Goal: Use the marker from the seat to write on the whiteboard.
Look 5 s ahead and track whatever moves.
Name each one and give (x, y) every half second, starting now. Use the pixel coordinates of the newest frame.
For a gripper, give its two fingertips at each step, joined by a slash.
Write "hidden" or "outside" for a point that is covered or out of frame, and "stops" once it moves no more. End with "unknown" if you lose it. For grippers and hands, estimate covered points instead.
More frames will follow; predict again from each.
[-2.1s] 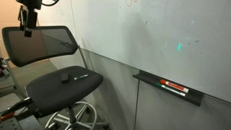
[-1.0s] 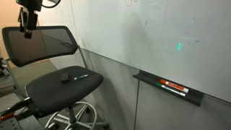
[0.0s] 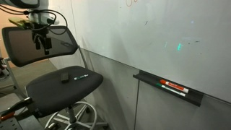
green dry-erase marker: (81, 77) (81, 77) (81, 77) (81, 77) (81, 77) (81, 77) (81, 77) (81, 77) (81, 77) (79, 74) (76, 69)
gripper: (47, 54)/(39, 50) (62, 60)/(53, 57) (74, 61)/(66, 60) (80, 65)/(73, 64) (81, 72)/(75, 70) (80, 76)/(75, 74) (81, 77)/(76, 75) (82, 80)/(79, 78) (80, 79)/(79, 79) (80, 78)/(79, 78) (74, 72)/(73, 71)

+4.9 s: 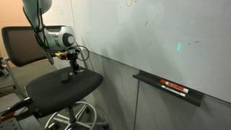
green dry-erase marker: (77, 72) (74, 61) (73, 47) (76, 38) (79, 33) (83, 34) (91, 34) (96, 34) stops
gripper: (76, 74)/(75, 74) (72, 62)/(71, 62) (72, 48)/(71, 48) (76, 39)/(75, 38) (79, 35)/(77, 34) (83, 36)/(82, 36) (92, 37)/(90, 37) (97, 36)/(95, 36) (97, 38)/(95, 38) (97, 40)/(96, 40) (96, 38)/(94, 38)

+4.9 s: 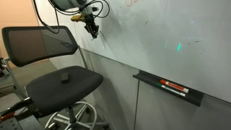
green dry-erase marker: (96, 36) (96, 36) (96, 35) (97, 35) (98, 37) (99, 39) (100, 39) (101, 37) (93, 39) (80, 40) (78, 42)
gripper: (96, 38)/(95, 38) (91, 38)/(90, 37) (95, 38)/(93, 38) (98, 38)/(96, 38) (99, 39)/(98, 39) (100, 42)/(98, 41) (100, 42)/(99, 42) (103, 39)/(101, 39) (98, 41)/(96, 41) (80, 42)/(78, 42) (79, 43)/(77, 43)

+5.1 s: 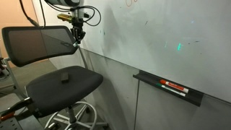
green dry-erase marker: (78, 42) (82, 45) (88, 45) (92, 44) (96, 45) (98, 46) (100, 48) (101, 49) (103, 46) (95, 45) (78, 48)
gripper: (80, 44)/(78, 44) (83, 48)/(81, 47) (90, 47)/(88, 47) (94, 46)/(92, 46) (97, 48)/(95, 47) (99, 49)/(97, 49) (100, 50)/(98, 50) (102, 51)/(100, 51) (105, 48)/(103, 48) (97, 47)/(95, 47) (78, 45)/(76, 45)

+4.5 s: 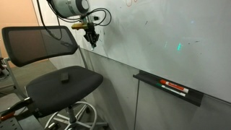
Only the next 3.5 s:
green dry-erase marker: (94, 45) (77, 49) (59, 52) (57, 63) (60, 73) (60, 78) (59, 82) (60, 84)
gripper: (95, 47)/(94, 47) (76, 46)/(75, 45) (60, 54)/(58, 53) (57, 65)/(56, 64) (60, 74)/(58, 73) (59, 80)/(58, 79) (60, 81)/(58, 79) (60, 81)/(58, 78)

